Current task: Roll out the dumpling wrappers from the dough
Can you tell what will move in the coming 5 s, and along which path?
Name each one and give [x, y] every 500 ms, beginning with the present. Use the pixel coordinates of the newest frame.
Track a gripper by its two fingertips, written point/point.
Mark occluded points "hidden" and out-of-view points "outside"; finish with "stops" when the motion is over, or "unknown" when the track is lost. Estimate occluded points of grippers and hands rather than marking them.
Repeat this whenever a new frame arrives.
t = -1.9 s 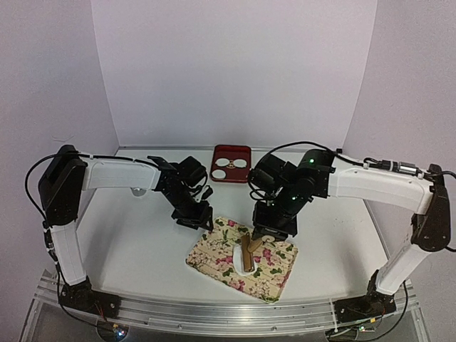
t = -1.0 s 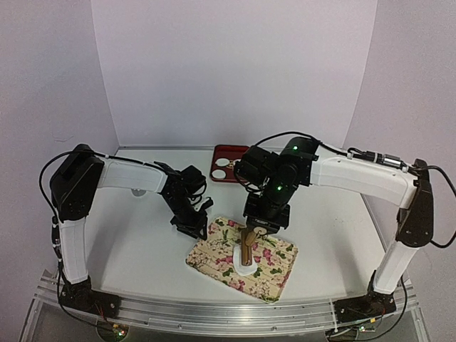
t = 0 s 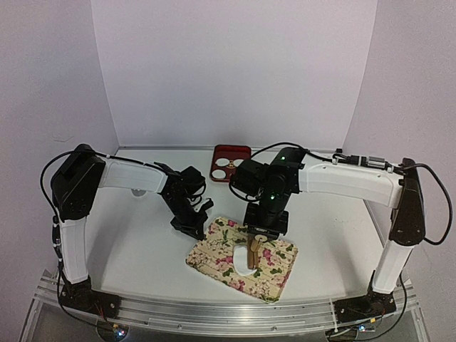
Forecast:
wooden dough roller: [254, 249] [251, 246] [247, 243] [247, 245] [247, 246] [247, 246] [245, 245] [241, 246] [237, 246] [233, 246] [226, 247]
white dough: [244, 260] [244, 260] [244, 260] [244, 260] [244, 260] [244, 260] [242, 261] [239, 261] [235, 261] stops
right gripper: [250, 237]/[261, 240] [248, 234]/[259, 237] [245, 231]/[256, 235] [245, 232]/[256, 237] [245, 234]/[256, 238] [246, 235]/[256, 239] [247, 234]/[256, 239] [244, 234]/[253, 239] [240, 234]/[249, 239] [236, 234]/[245, 239] [230, 236]/[239, 241]

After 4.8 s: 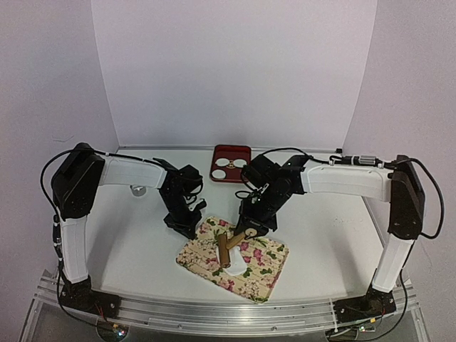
wooden dough roller: [231, 246] [221, 248] [226, 241] [247, 230] [252, 241] [241, 239] [242, 236] [243, 234] [236, 231] [238, 228] [241, 227]
floral tray: [233, 259] [235, 258] [236, 254] [237, 247] [237, 246] [236, 244] [236, 243] [237, 241] [237, 239] [240, 237] [241, 237]
white dough: [232, 260] [233, 259] [235, 255] [237, 249] [237, 248] [237, 247] [237, 245] [237, 243] [237, 242] [240, 240] [241, 240]
left gripper: [195, 239]/[192, 239] [196, 240]/[194, 239] [197, 238]/[195, 238] [197, 235]/[195, 234] [197, 234]/[194, 234] [196, 233]/[194, 233] [196, 232]/[194, 232] [197, 232]/[195, 232] [196, 231]/[194, 232] [199, 231]/[196, 232] [200, 231]/[198, 232]
right gripper: [234, 234]/[244, 239] [225, 237]/[234, 242] [230, 231]/[238, 236] [251, 219]/[260, 226] [258, 232]/[266, 238] [250, 229]/[259, 235] [250, 228]/[259, 233] [252, 225]/[261, 230] [244, 220]/[253, 225] [246, 216]/[255, 222] [250, 215]/[259, 221]

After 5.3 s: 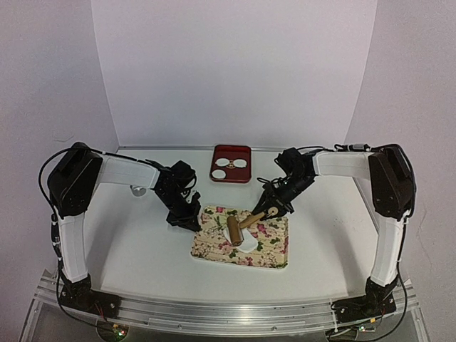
wooden dough roller: [243, 227] [240, 227] [237, 227] [233, 227] [230, 227] [227, 227] [226, 227] [236, 218] [255, 202] [254, 220] [246, 230]
white dough: [241, 239] [240, 239] [238, 239] [236, 239] [236, 239] [235, 239] [235, 239] [234, 238] stops
left gripper: [200, 231]/[198, 232] [199, 231]/[197, 232] [197, 231]/[195, 232] [196, 232]/[193, 232] [195, 232]/[193, 232] [194, 232]/[192, 232] [194, 232]/[192, 232] [194, 230]/[192, 230] [194, 226]/[192, 226] [199, 221]/[197, 221] [200, 220]/[198, 220]
right gripper: [252, 214]/[261, 220] [249, 214]/[257, 221] [245, 214]/[254, 220] [241, 214]/[250, 220] [238, 215]/[246, 221] [235, 215]/[243, 221] [232, 214]/[241, 220] [241, 205]/[250, 211] [259, 189]/[268, 195] [258, 205]/[268, 210] [250, 215]/[259, 220]

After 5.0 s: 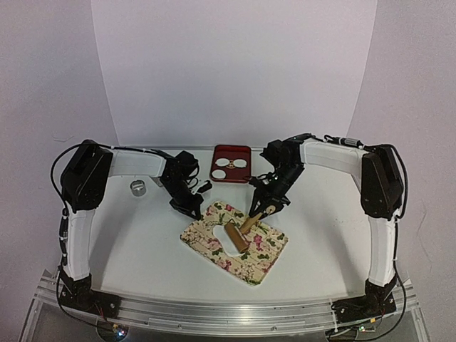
wooden dough roller: [245, 230] [245, 232] [245, 233] [245, 234] [241, 232] [237, 214] [244, 231] [243, 233] [238, 235] stops
right gripper: [249, 216]/[259, 220] [251, 217]/[259, 222] [252, 219]/[260, 224] [252, 220]/[261, 225] [248, 219]/[257, 224] [243, 201]/[253, 207] [251, 218]/[259, 223] [251, 220]/[259, 225] [246, 223]/[255, 228] stops

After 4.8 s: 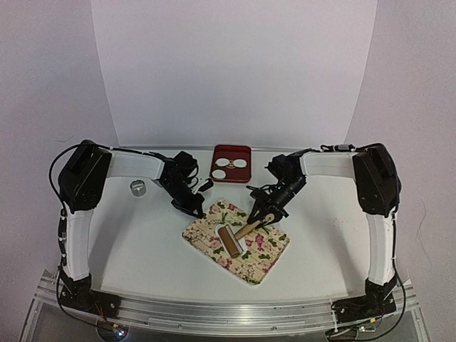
wooden dough roller: [239, 235] [238, 236] [237, 236] [238, 236] [239, 235] [237, 237] [237, 237] [239, 237] [232, 241] [228, 244] [227, 244]
right gripper: [247, 222]/[256, 228] [246, 223]/[254, 228] [245, 224]/[253, 229] [246, 223]/[254, 228] [247, 223]/[255, 228] [245, 224]/[254, 229] [244, 225]/[253, 230] [246, 225]/[255, 230] [240, 228]/[248, 233] [235, 231]/[244, 236] [234, 231]/[243, 236]

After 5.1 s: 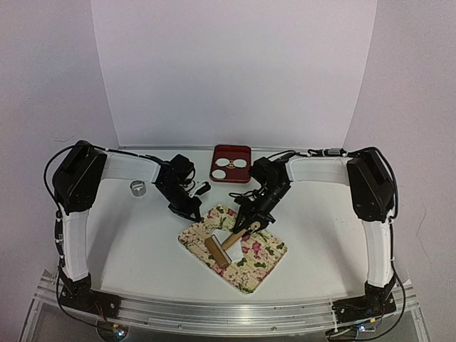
wooden dough roller: [227, 244] [222, 245] [228, 221] [263, 204] [292, 191] [297, 190] [289, 197] [268, 217] [259, 228] [254, 228] [247, 229]
floral tray: [232, 247] [232, 247] [229, 243] [227, 243] [226, 242] [228, 240] [235, 235] stops
white dough: [227, 246] [227, 246] [224, 245] [223, 246] [222, 246] [226, 244] [237, 238] stops
left gripper: [200, 222]/[198, 222] [199, 222]/[197, 222] [191, 226]/[189, 227] [199, 220]/[196, 221] [210, 217]/[206, 218] [221, 219]/[216, 220] [211, 223]/[208, 224] [207, 231]/[204, 233] stops
right gripper: [234, 232]/[243, 237] [228, 231]/[237, 236] [231, 206]/[241, 209] [267, 191]/[276, 195] [296, 179]/[304, 185] [303, 179]/[311, 186] [296, 185]/[304, 192] [277, 205]/[285, 212] [268, 217]/[277, 224] [264, 218]/[272, 225] [258, 218]/[267, 225]

